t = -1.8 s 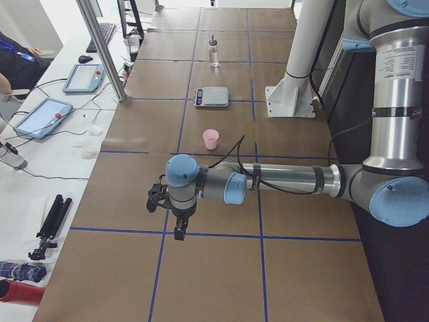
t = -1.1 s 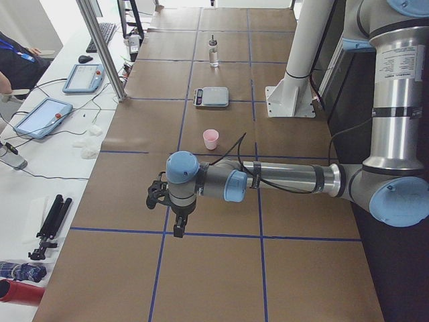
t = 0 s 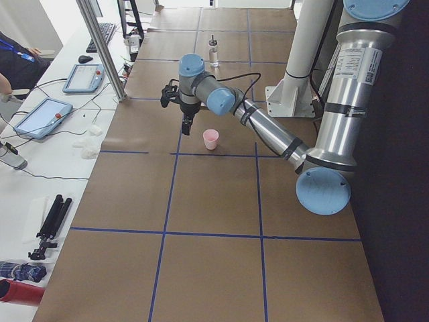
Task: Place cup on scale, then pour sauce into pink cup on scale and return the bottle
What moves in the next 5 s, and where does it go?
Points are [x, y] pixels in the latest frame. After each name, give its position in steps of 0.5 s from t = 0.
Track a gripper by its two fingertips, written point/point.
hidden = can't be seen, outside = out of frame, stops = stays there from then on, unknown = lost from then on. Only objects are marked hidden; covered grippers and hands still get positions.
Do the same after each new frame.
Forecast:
pink cup: [210, 139] [210, 139] [210, 139] [210, 139] [210, 139] [210, 139] [210, 139] [210, 119] [210, 100] [212, 90] [214, 84]
robot's left gripper: [188, 133]/[193, 116] [201, 135]/[202, 120] [211, 142]/[210, 127] [215, 150]/[213, 135] [215, 150]/[214, 137] [216, 149]/[215, 138] [215, 141]/[215, 140] [215, 122]/[215, 122] [213, 97]/[213, 97] [216, 87]/[216, 87] [218, 87]/[218, 86]

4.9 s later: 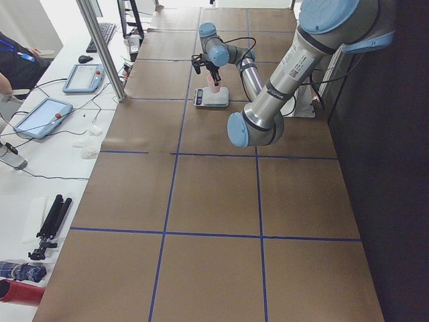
robot's left gripper: [218, 86]/[218, 86] [221, 88]/[221, 87] [220, 88]/[220, 88] [218, 89]/[218, 89] [217, 90]/[216, 88] [207, 89]/[203, 77] [195, 90]/[193, 76] [191, 101]/[192, 86] [187, 112]/[190, 97] [186, 116]/[189, 102] [183, 126]/[189, 112]
robot's right gripper: [213, 6]/[214, 3] [218, 6]/[220, 4] [219, 8]/[221, 5] [220, 9]/[222, 6] [223, 11]/[225, 8] [228, 15]/[230, 12] [232, 25]/[234, 20] [233, 34]/[234, 28] [230, 43]/[229, 37] [227, 47]/[226, 41] [225, 53]/[223, 46]

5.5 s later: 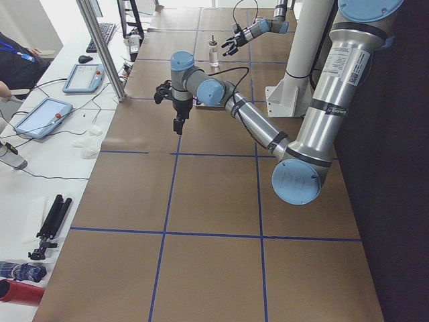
clear glass sauce bottle: [213, 53] [213, 53] [213, 53] [213, 53] [213, 53] [211, 53] [207, 48] [203, 44] [201, 42] stops
robot's left gripper: [180, 136]/[187, 121] [178, 141]/[185, 126] [172, 145]/[180, 131] [171, 146]/[179, 131] [170, 146]/[179, 131] [170, 145]/[178, 130] [169, 144]/[178, 129] [168, 145]/[176, 130] [158, 159]/[170, 144] [145, 199]/[163, 183] [152, 221]/[170, 203]
robot's right gripper: [223, 56]/[221, 48] [221, 56]/[220, 48] [217, 58]/[216, 50] [215, 60]/[214, 52] [212, 59]/[212, 51] [209, 61]/[209, 53] [205, 58]/[204, 53] [199, 51]/[198, 45] [196, 49]/[194, 41] [192, 48]/[190, 38] [196, 50]/[193, 39]

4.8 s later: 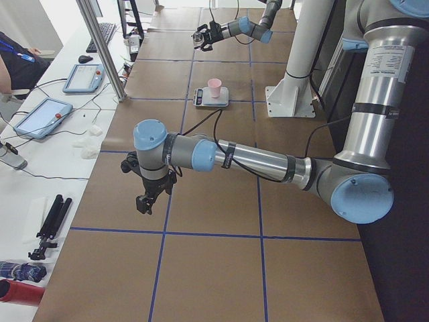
clear glass sauce bottle: [198, 40] [203, 43] [207, 47] [209, 52] [211, 57] stops
robot's left gripper: [149, 210]/[168, 193] [160, 238]/[176, 218] [164, 245]/[177, 223] stops
robot's right gripper: [193, 49]/[191, 38] [199, 51]/[196, 41] [202, 55]/[199, 44] [204, 61]/[202, 51] stops

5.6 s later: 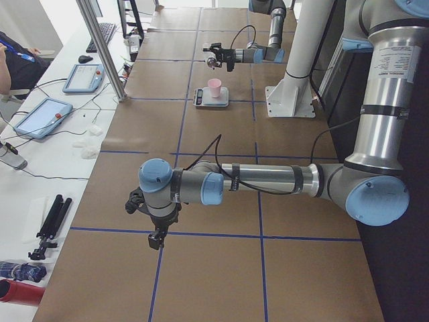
clear glass sauce bottle: [211, 59] [211, 56] [211, 52] [206, 49] [200, 46] [199, 44] [201, 44] [203, 44] [206, 47] stops
robot's left gripper: [161, 245]/[175, 222] [160, 242]/[173, 220] [157, 238]/[171, 216] [154, 232]/[169, 211] [153, 228]/[169, 207] stops
robot's right gripper: [204, 61]/[202, 51] [204, 60]/[203, 49] [204, 60]/[203, 49] [201, 60]/[199, 49] [194, 53]/[193, 45] [194, 52]/[195, 46] [196, 50]/[198, 45] [198, 50]/[200, 45] [201, 52]/[202, 47] stops

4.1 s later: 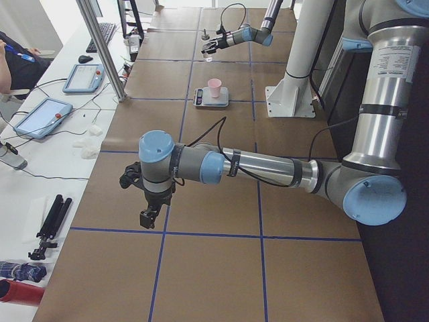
robot's right gripper: [201, 53]/[203, 48] [203, 53]/[204, 48] [203, 53]/[204, 48] [204, 54]/[205, 49] [204, 54]/[205, 49] [205, 55]/[206, 50] [205, 55]/[206, 50] [205, 55]/[206, 50] [205, 56]/[207, 49] [208, 56]/[209, 48] [215, 54]/[215, 46]

